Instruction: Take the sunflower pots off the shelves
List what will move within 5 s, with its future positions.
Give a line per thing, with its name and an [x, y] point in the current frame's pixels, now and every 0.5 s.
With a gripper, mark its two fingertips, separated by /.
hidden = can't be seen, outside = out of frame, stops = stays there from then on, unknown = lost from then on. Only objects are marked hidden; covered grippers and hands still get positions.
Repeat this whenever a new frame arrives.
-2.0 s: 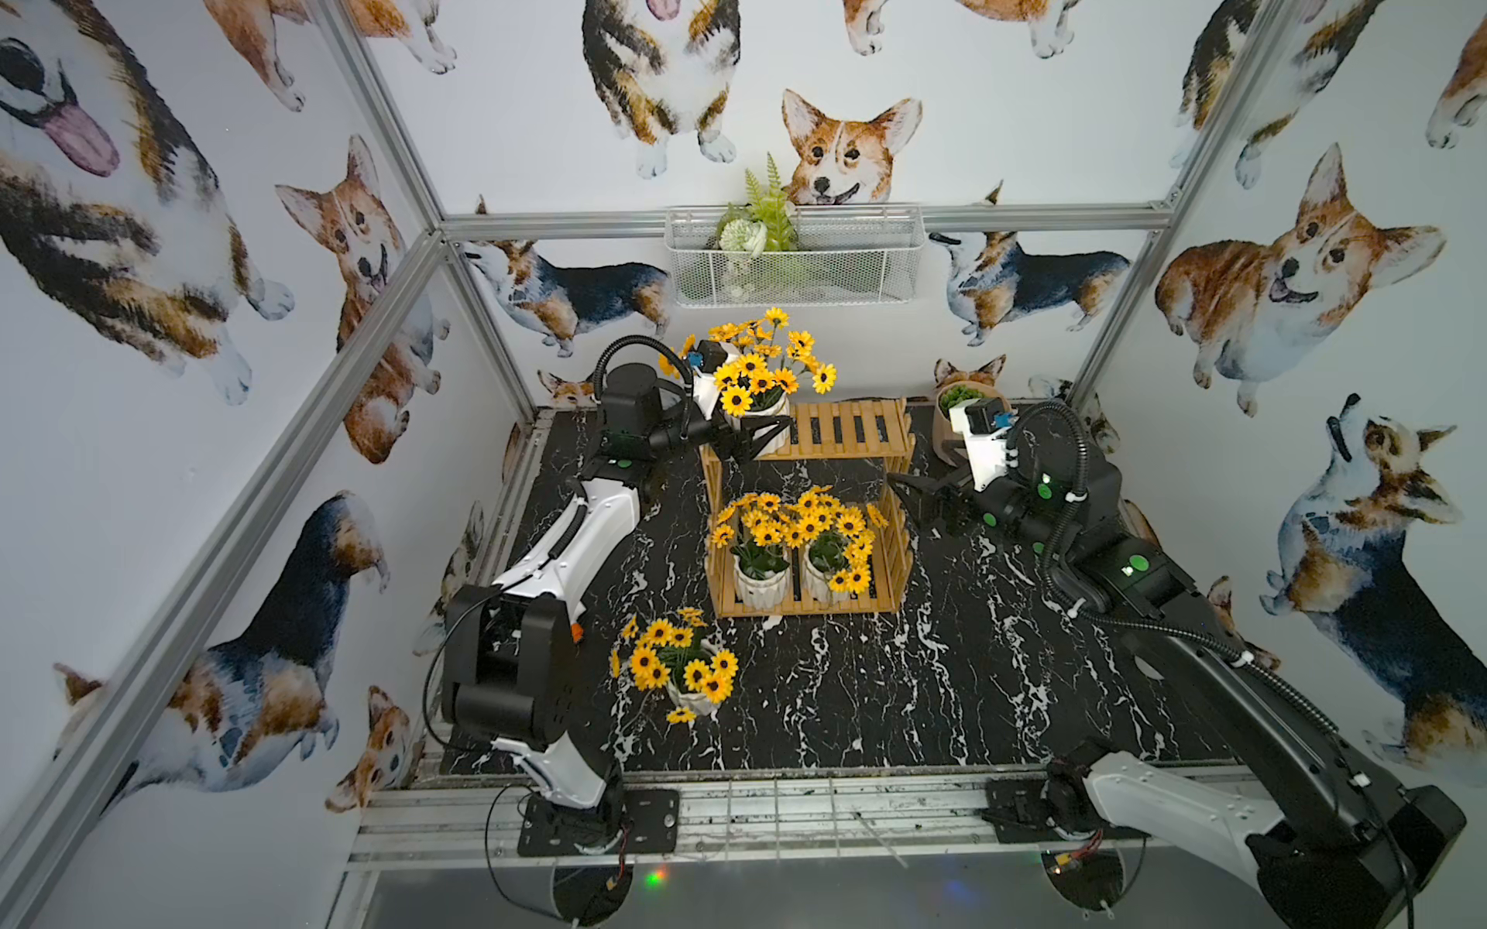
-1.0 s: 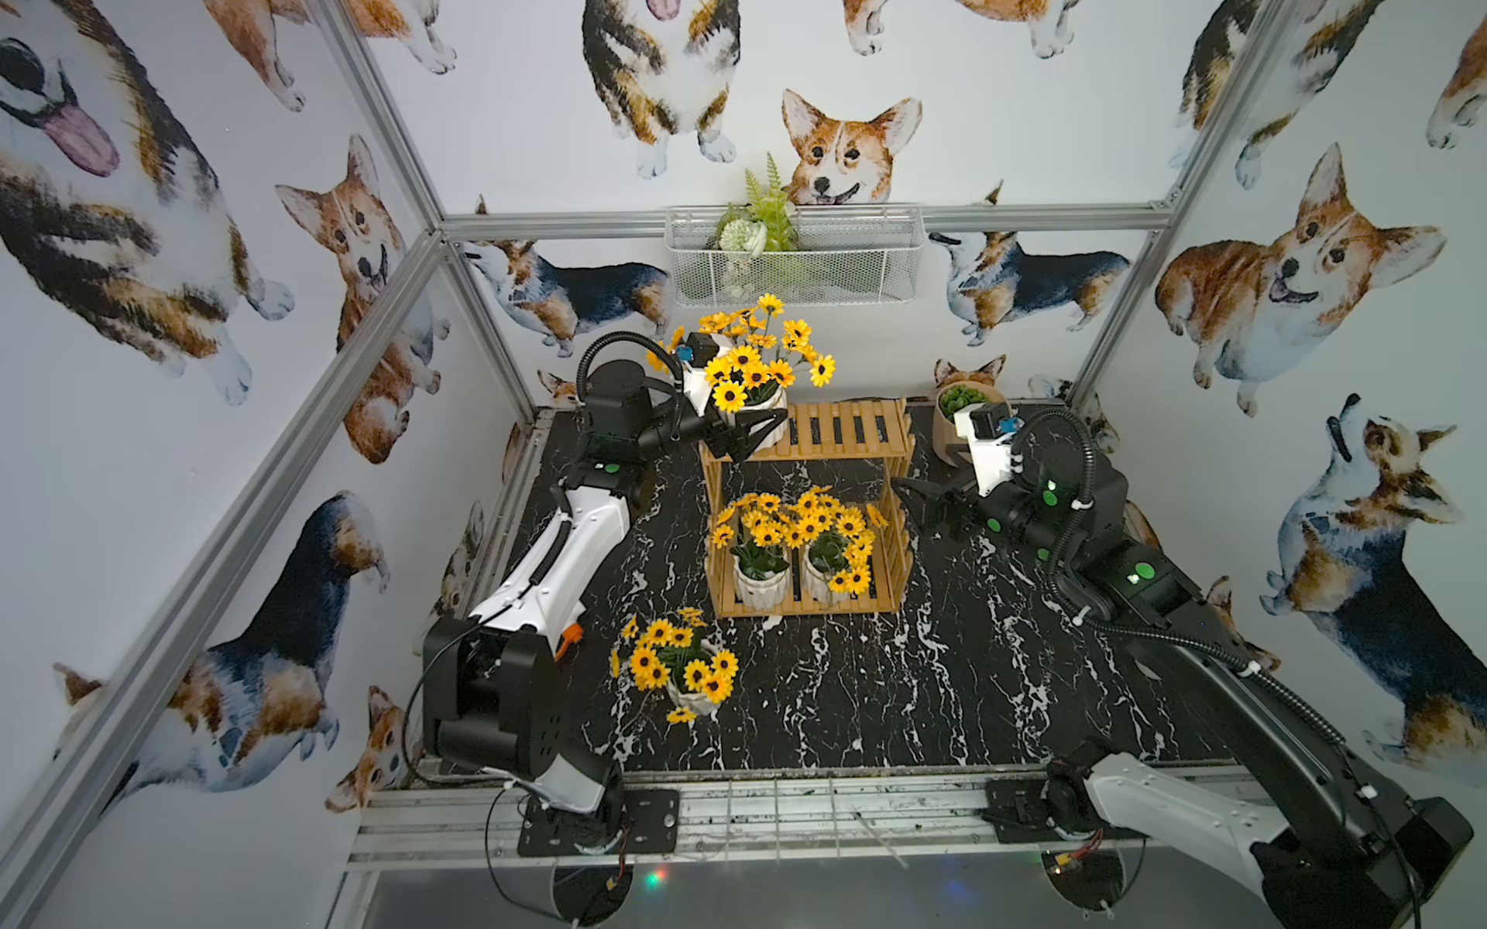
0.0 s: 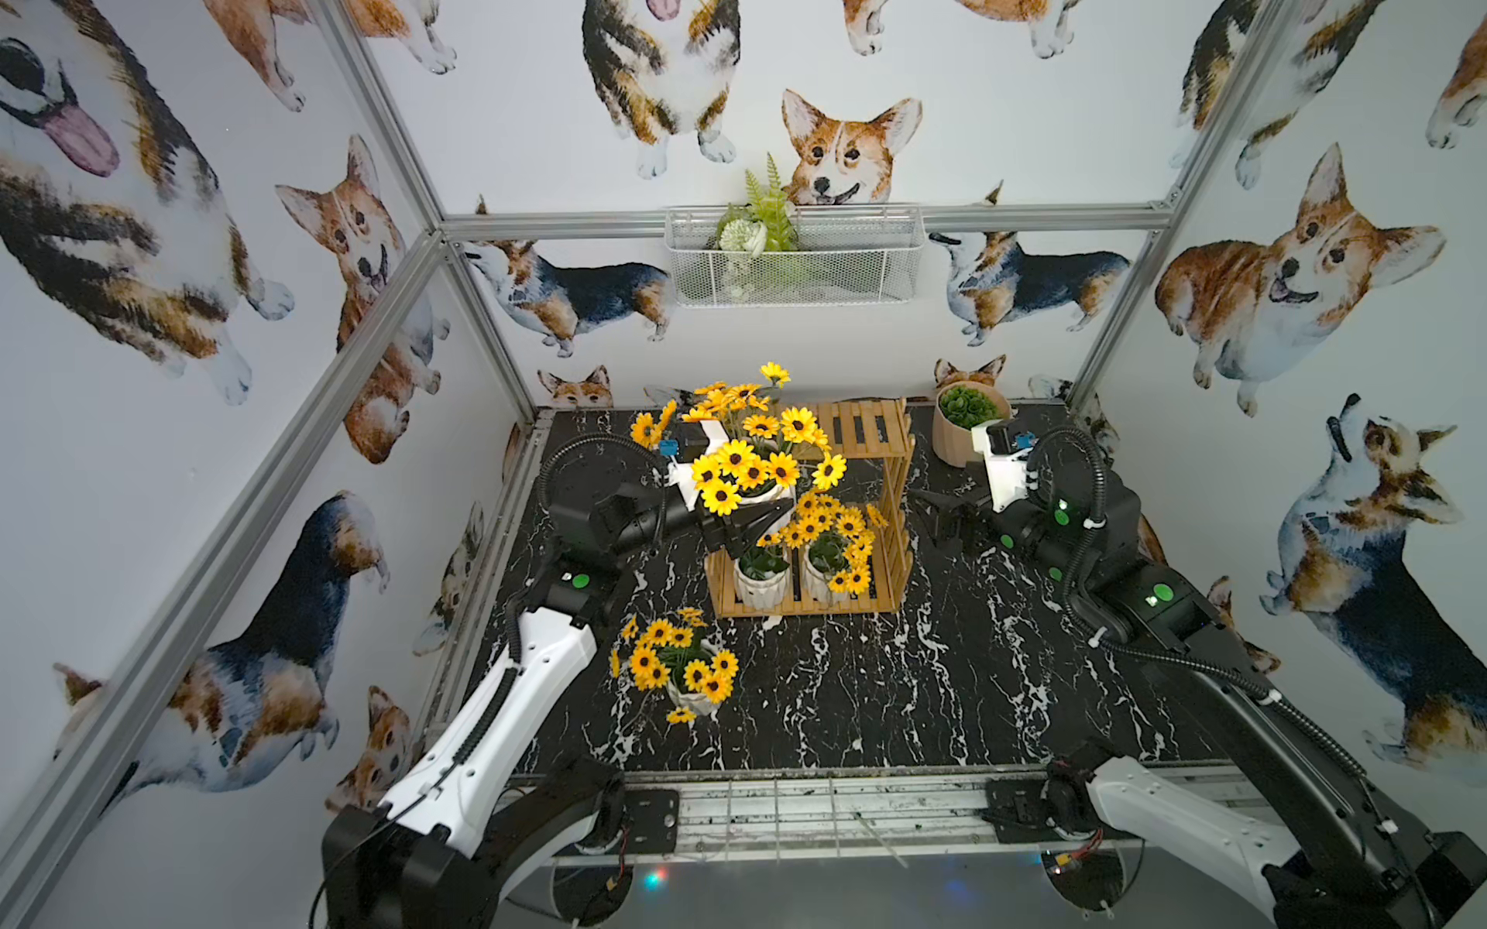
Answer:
sunflower pot: [741, 458] [788, 513] [844, 549] [892, 576] [927, 584] [954, 596] [969, 606] [974, 613] [974, 620] stops
left gripper: [792, 502]/[771, 481] [831, 559]/[816, 534] [870, 599]/[866, 569] [908, 627]/[911, 596] [940, 635]/[944, 605] [960, 646]/[967, 615] [971, 655]/[978, 625] [974, 662]/[983, 632] [974, 669]/[983, 639] stops
right gripper: [922, 527]/[908, 490] [941, 503]/[927, 463] [945, 492]/[929, 450] [946, 488]/[927, 446] [947, 491]/[929, 451] [950, 496]/[931, 457] [955, 499]/[936, 460] [962, 504]/[946, 464] stops

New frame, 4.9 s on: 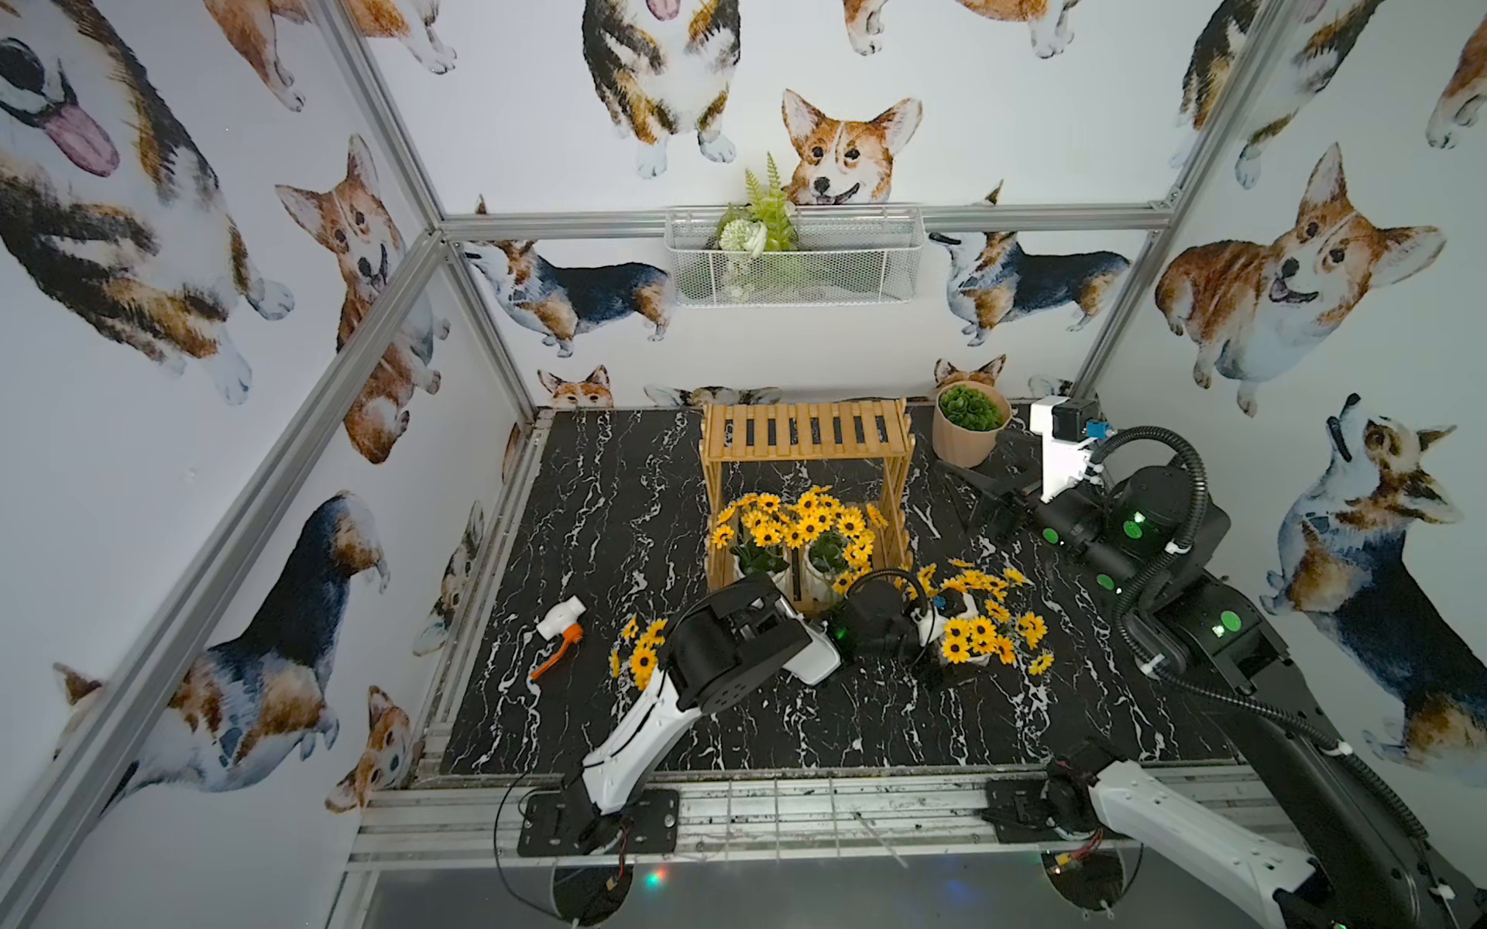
left gripper: [971, 674]/[981, 643] [961, 678]/[974, 636] [949, 683]/[970, 629] [943, 685]/[969, 627] [935, 688]/[967, 627] [924, 694]/[963, 629] [910, 700]/[950, 639] [892, 692]/[932, 647] [878, 684]/[916, 651] [875, 677]/[908, 649] [861, 653]/[889, 630]

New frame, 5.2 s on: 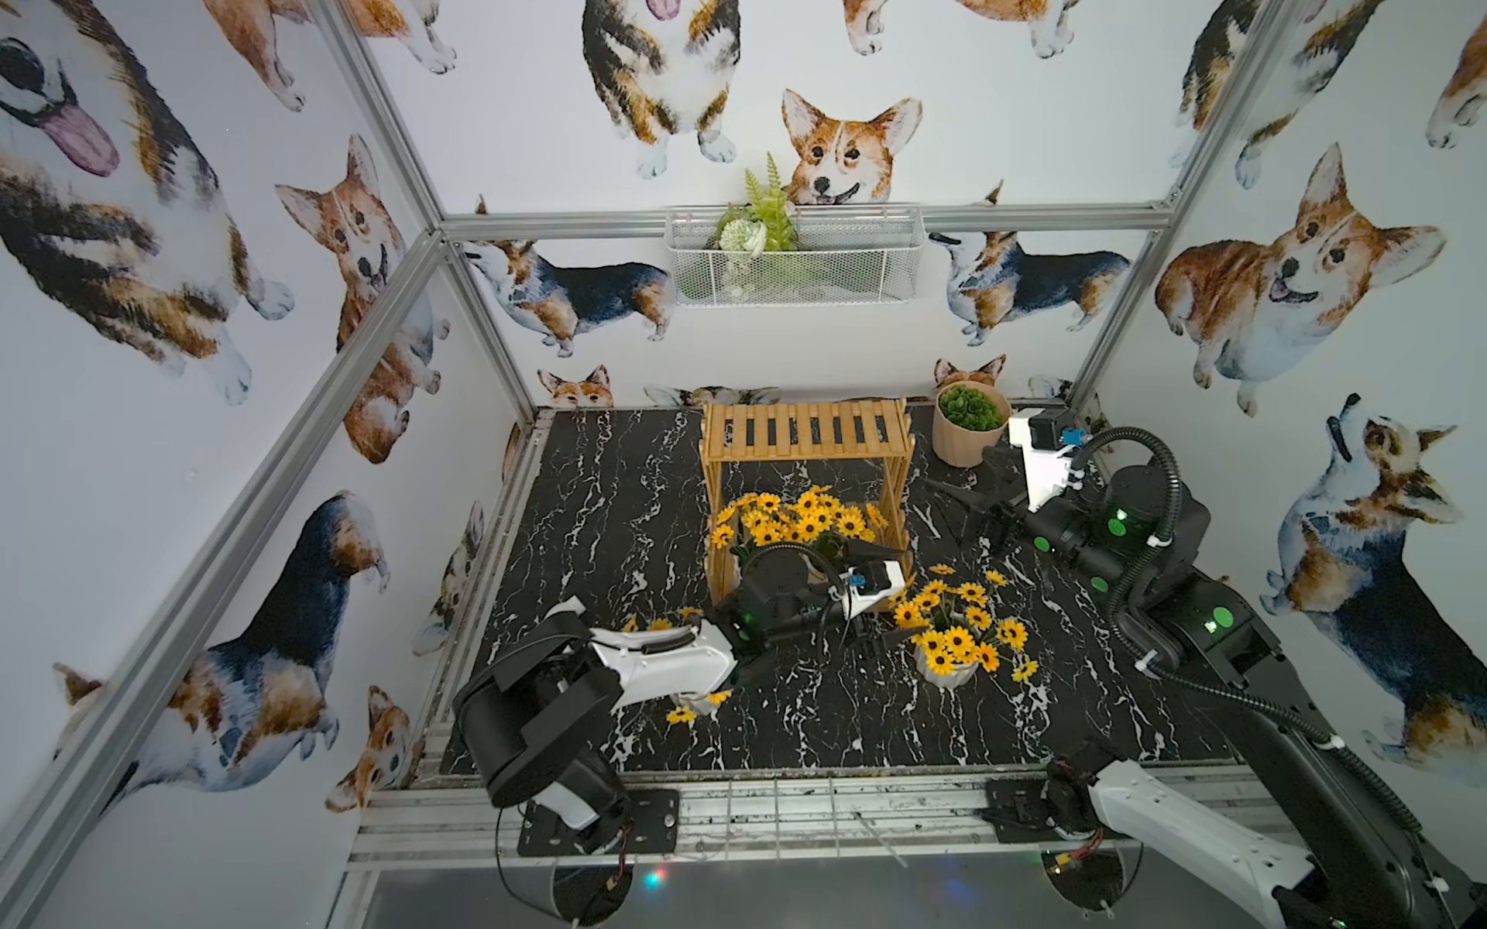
left gripper: [850, 641]/[878, 620] [822, 604]/[846, 583] [760, 561]/[772, 530] [697, 519]/[699, 477] [667, 502]/[665, 456] [667, 506]/[665, 459] stops
right gripper: [939, 520]/[925, 481] [934, 539]/[920, 502] [866, 568]/[876, 553] [799, 597]/[831, 604] [774, 608]/[822, 627] [774, 604]/[820, 629] [774, 588]/[814, 615] [776, 579]/[813, 609] [780, 575]/[814, 605] [785, 571]/[817, 600] [791, 569]/[821, 596]

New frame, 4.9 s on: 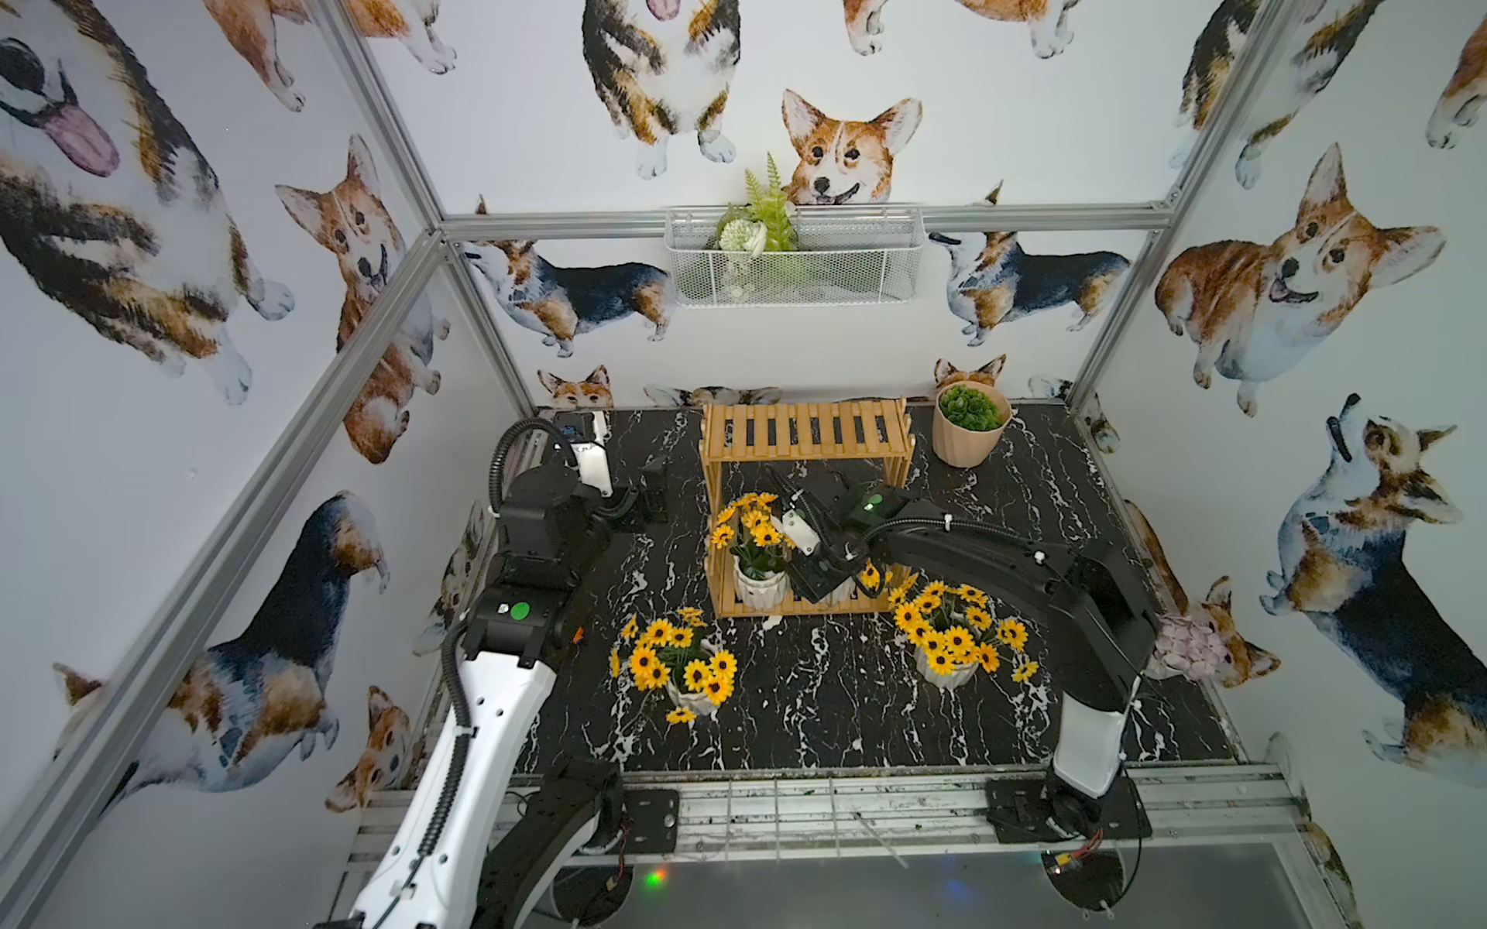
sunflower pot: [836, 555] [836, 555] [835, 558] [835, 562] [841, 573] [852, 595] [858, 619] [860, 630] stops
right gripper: [790, 569]/[820, 597] [793, 569]/[822, 595] [795, 570]/[822, 595] [796, 575]/[824, 598] [801, 587]/[829, 610] [812, 614]/[843, 639] [818, 643]/[851, 670] [822, 653]/[853, 681] stops

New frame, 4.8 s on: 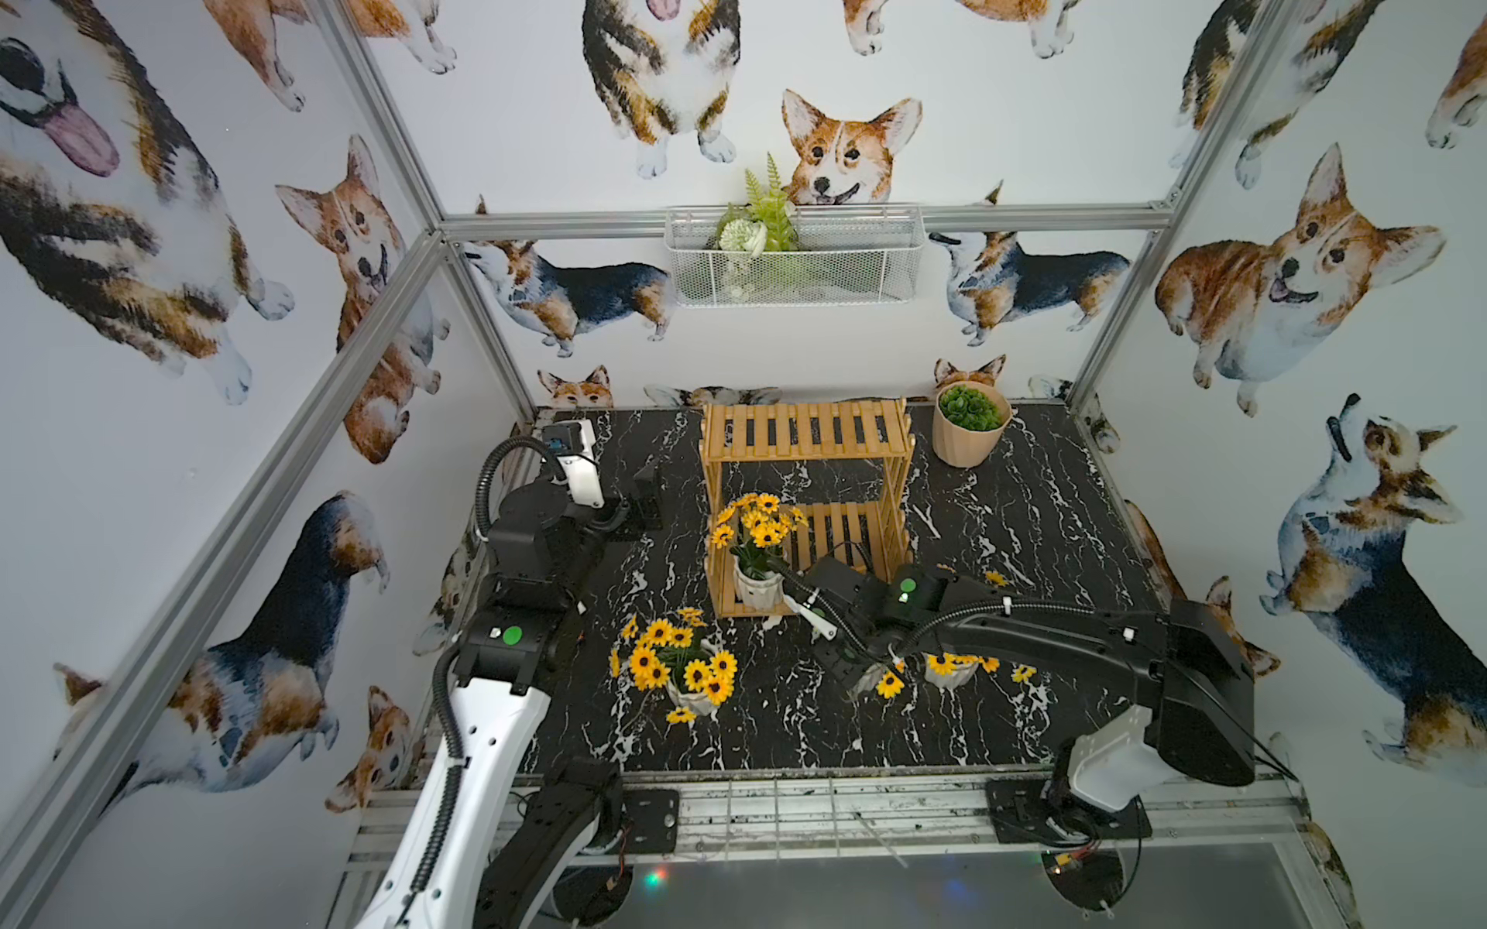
right gripper: [818, 657]/[850, 685] [804, 648]/[841, 678] [786, 613]/[825, 641] [769, 601]/[809, 624] [755, 595]/[794, 612] [743, 590]/[783, 602] [743, 588]/[781, 600] [739, 583]/[776, 596] [736, 581]/[773, 595] [737, 584]/[774, 601] [744, 595]/[782, 610]

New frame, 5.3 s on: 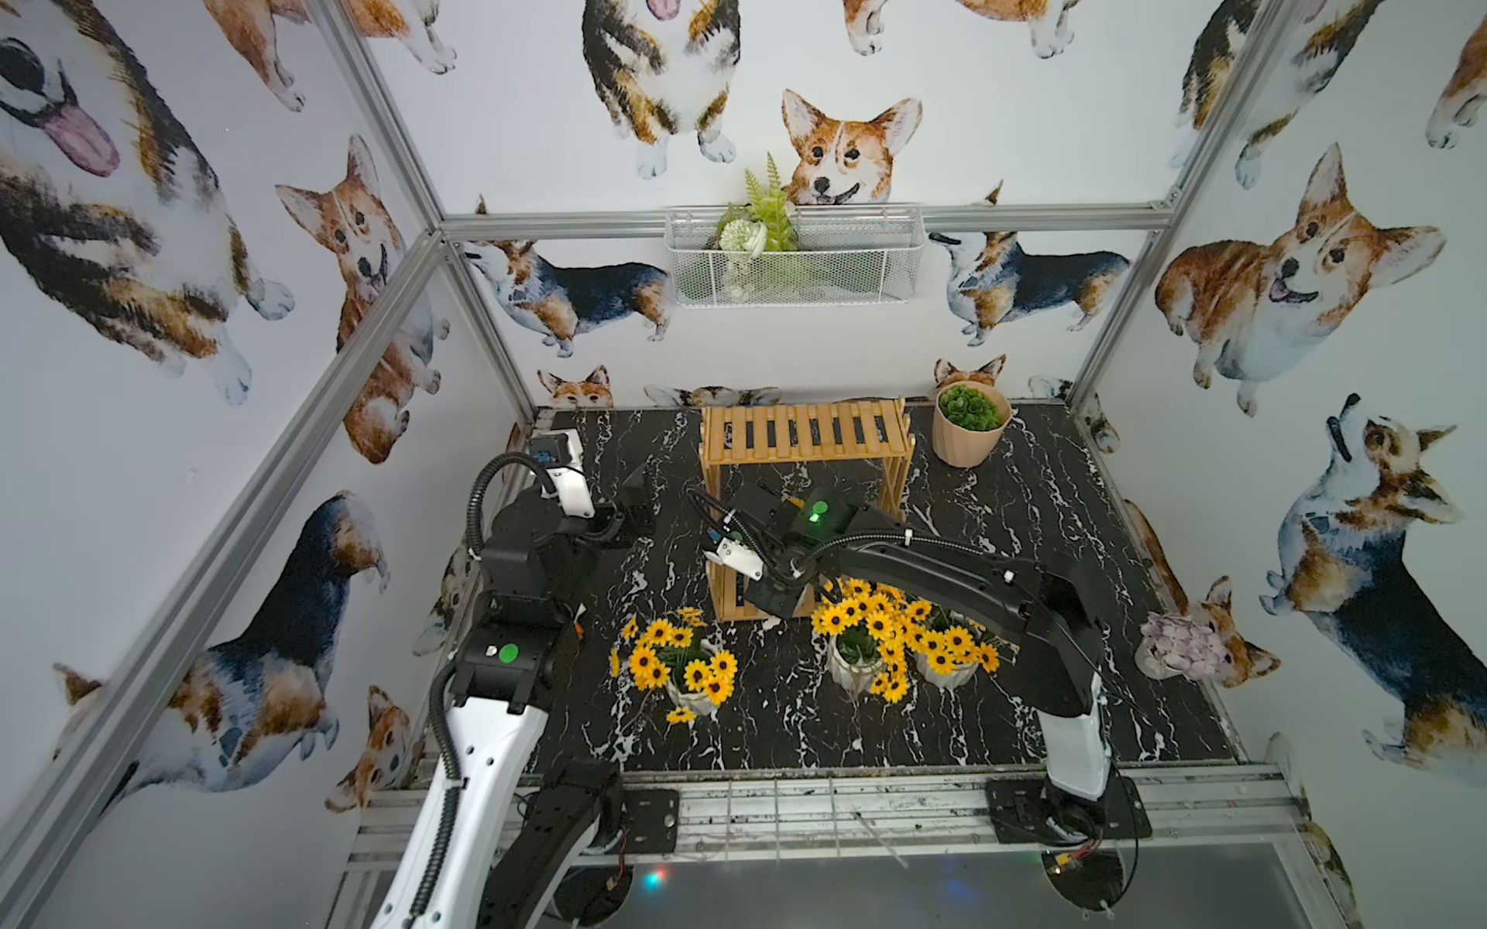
sunflower pot: [774, 581] [783, 604] [781, 625] [781, 634] stops
left gripper: [651, 525]/[646, 474] [651, 525]/[646, 474] [648, 525]/[644, 474] [648, 527]/[644, 476] [648, 527]/[644, 476] [648, 527]/[644, 476] [648, 527]/[644, 476] [648, 527]/[644, 479] [649, 530]/[645, 491] [651, 543]/[647, 516] [651, 557]/[648, 534]
right gripper: [748, 602]/[788, 615] [757, 625]/[797, 643] [755, 653]/[795, 671] [753, 667]/[792, 685] [753, 669]/[792, 688] [753, 672]/[792, 690] [750, 671]/[790, 694] [765, 630]/[807, 658] [860, 561]/[881, 565] [981, 552]/[974, 523] [1018, 578]/[1013, 550]

